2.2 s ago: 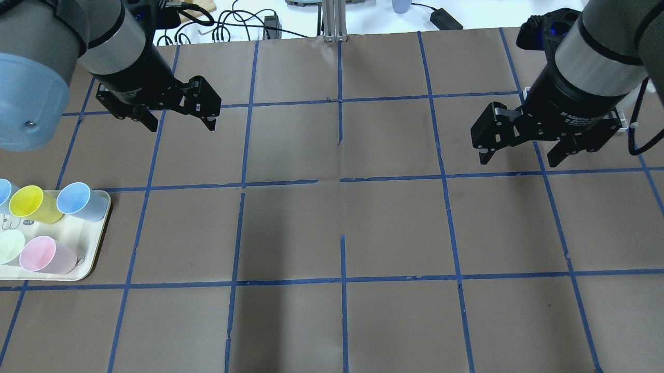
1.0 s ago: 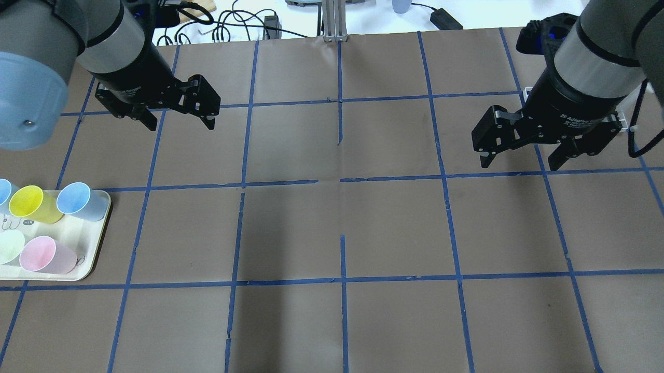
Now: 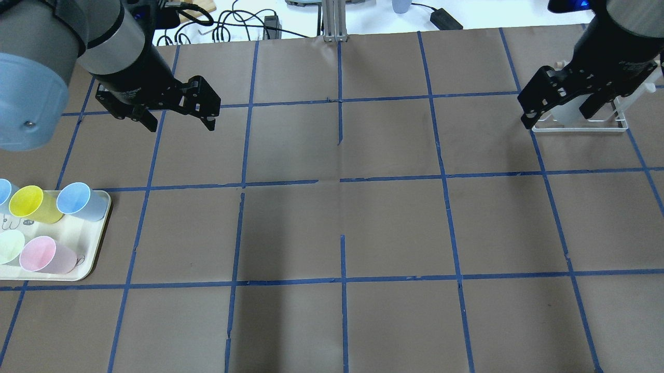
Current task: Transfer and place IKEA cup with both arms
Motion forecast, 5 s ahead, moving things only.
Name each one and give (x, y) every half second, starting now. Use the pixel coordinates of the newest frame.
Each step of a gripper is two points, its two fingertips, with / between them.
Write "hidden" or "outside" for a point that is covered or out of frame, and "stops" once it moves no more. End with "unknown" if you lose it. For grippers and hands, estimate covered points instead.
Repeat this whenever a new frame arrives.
robot's right gripper: (526, 124)/(581, 115) (568, 110)/(611, 92) (584, 104)/(619, 83) (592, 103)/(622, 80) (594, 104)/(621, 80) (590, 106)/(615, 81) (585, 109)/(608, 84) (581, 110)/(604, 85) (578, 112)/(601, 88) (577, 112)/(598, 89) (577, 111)/(594, 92)

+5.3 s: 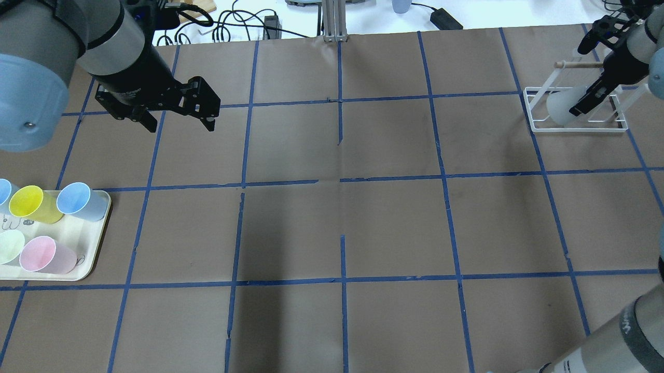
white plastic cup: (568, 106) (578, 97) (588, 89) (580, 88) (506, 76) (427, 58) (391, 60) (364, 66) (344, 74) (324, 82) (322, 83)
robot's left gripper: (157, 129)/(210, 127) (157, 129)/(210, 127) (160, 129)/(212, 127) (168, 130)/(217, 120) (184, 129)/(221, 104) (213, 130)/(232, 96) (248, 122)/(251, 80) (270, 104)/(270, 61) (296, 85)/(300, 40) (311, 81)/(317, 36) (316, 80)/(322, 36)
robot's right gripper: (578, 110)/(594, 91) (587, 102)/(604, 83) (601, 92)/(618, 73) (600, 93)/(615, 75) (508, 82)/(518, 72) (431, 54)/(436, 61) (392, 58)/(396, 72) (375, 65)/(379, 81) (351, 73)/(356, 90) (333, 81)/(339, 98) (330, 82)/(337, 100)

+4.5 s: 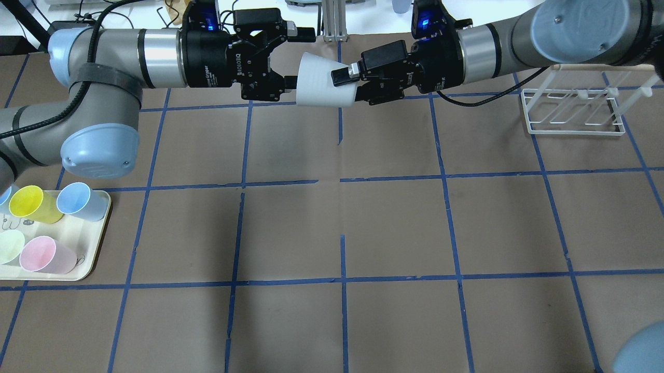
white plastic cup: (325, 82) (322, 83) (322, 83) (322, 82) (320, 81) (317, 85) (291, 96) (239, 124) (164, 149) (82, 171) (20, 189)
robot's left gripper: (310, 81)/(316, 37) (315, 81)/(321, 35) (324, 69)/(327, 50) (325, 60)/(326, 57) (323, 58)/(323, 55) (321, 60)/(321, 58) (297, 77)/(298, 75) (256, 104)/(257, 103) (176, 148)/(178, 148) (83, 170)/(84, 171) (9, 205)/(10, 206)
robot's right gripper: (333, 80)/(340, 97) (330, 82)/(337, 100) (330, 82)/(337, 100) (330, 81)/(337, 99) (335, 72)/(344, 98) (355, 69)/(363, 98) (377, 65)/(387, 99) (382, 72)/(400, 111) (414, 90)/(453, 121) (459, 114)/(512, 133) (461, 126)/(518, 135)

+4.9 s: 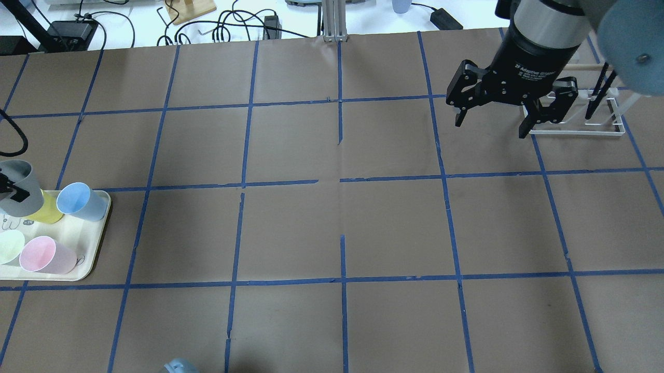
robot's left gripper: (24, 196)/(25, 198) outside outside outside outside outside outside outside outside (10, 175)/(24, 194) (76, 163)/(103, 177)
robot's right gripper: (461, 122)/(519, 133) (461, 140)/(516, 148) (463, 138)/(519, 147) (466, 150)/(524, 158) (467, 159)/(526, 167) (466, 158)/(525, 166) (466, 158)/(525, 165) (466, 158)/(525, 165) (463, 156)/(521, 164) (458, 155)/(515, 164) (468, 154)/(527, 162)

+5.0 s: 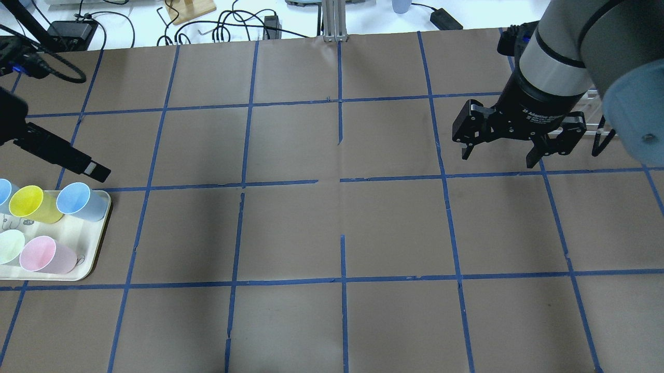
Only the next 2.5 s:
robot's left gripper: (78, 162)/(106, 177) (131, 147)/(169, 158) (173, 142)/(220, 143) (171, 148)/(223, 139) (162, 148)/(217, 135) (161, 149)/(215, 138)

